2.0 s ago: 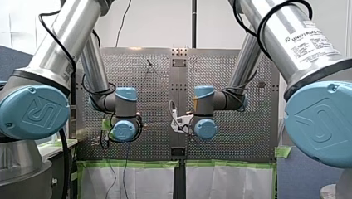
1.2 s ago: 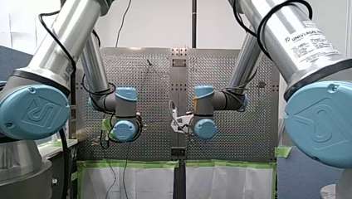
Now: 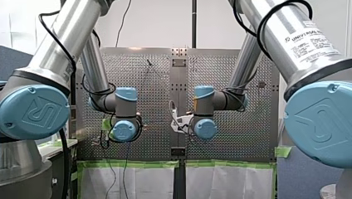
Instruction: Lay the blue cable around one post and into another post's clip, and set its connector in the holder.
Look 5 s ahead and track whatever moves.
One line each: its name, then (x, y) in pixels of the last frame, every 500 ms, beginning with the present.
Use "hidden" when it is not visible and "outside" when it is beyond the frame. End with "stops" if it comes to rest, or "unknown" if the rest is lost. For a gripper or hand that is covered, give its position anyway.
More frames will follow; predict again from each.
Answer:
blue cable: (130, 148) (129, 149) (129, 150) (132, 152) (133, 151) (136, 147) (136, 141) (137, 138) (139, 132) (141, 124) (136, 116)
robot's left gripper: (138, 121) (138, 121) (138, 121) (140, 128) (140, 129) (143, 120) (142, 109) (142, 106) (142, 89) (142, 67) (137, 40)
robot's right gripper: (191, 118) (193, 121) (195, 126) (195, 126) (195, 126) (189, 112) (189, 100) (189, 98) (188, 75) (186, 59) (182, 52)

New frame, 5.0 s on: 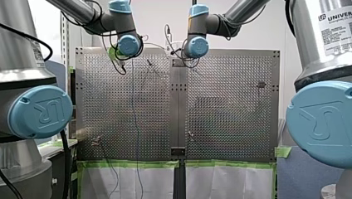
blue cable: (136, 117) (136, 113) (133, 111) (129, 111) (130, 112) (135, 113) (133, 116) (131, 117) (129, 119) (134, 118) (138, 116)
robot's left gripper: (138, 41) (135, 46) (133, 47) (128, 50) (129, 49) (129, 51) (130, 56) (133, 64) (135, 65) stops
robot's right gripper: (182, 53) (181, 41) (179, 35) (176, 36) (175, 36) (175, 39) (179, 47) (190, 52) (200, 67) (203, 76) (208, 102)

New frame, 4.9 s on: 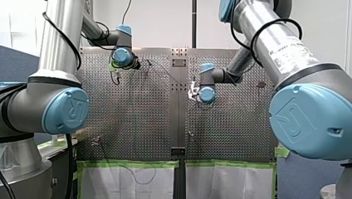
blue cable: (138, 117) (140, 113) (150, 116) (156, 122) (158, 125) (158, 125) (157, 123) (156, 119) stops
robot's right gripper: (208, 96) (212, 125) (221, 150) (232, 178) outside (242, 178) (231, 159) (228, 139) (226, 126) (225, 135) (225, 135)

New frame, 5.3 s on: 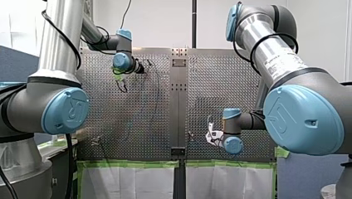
robot's left gripper: (142, 69) (141, 68) (140, 65) (141, 65) (138, 62) (134, 50) (135, 41) (134, 40) (133, 45) (131, 48) (131, 48)

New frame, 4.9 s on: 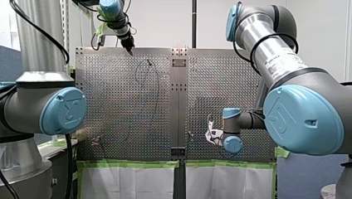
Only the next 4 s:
robot's left gripper: (131, 48) (132, 48) (132, 48) (132, 48) (132, 48) (141, 53) (149, 77) (153, 103) (151, 128)
robot's right gripper: (224, 134) (224, 134) (224, 134) (224, 134) (224, 134) (223, 130) (219, 125) (216, 125) (213, 126)

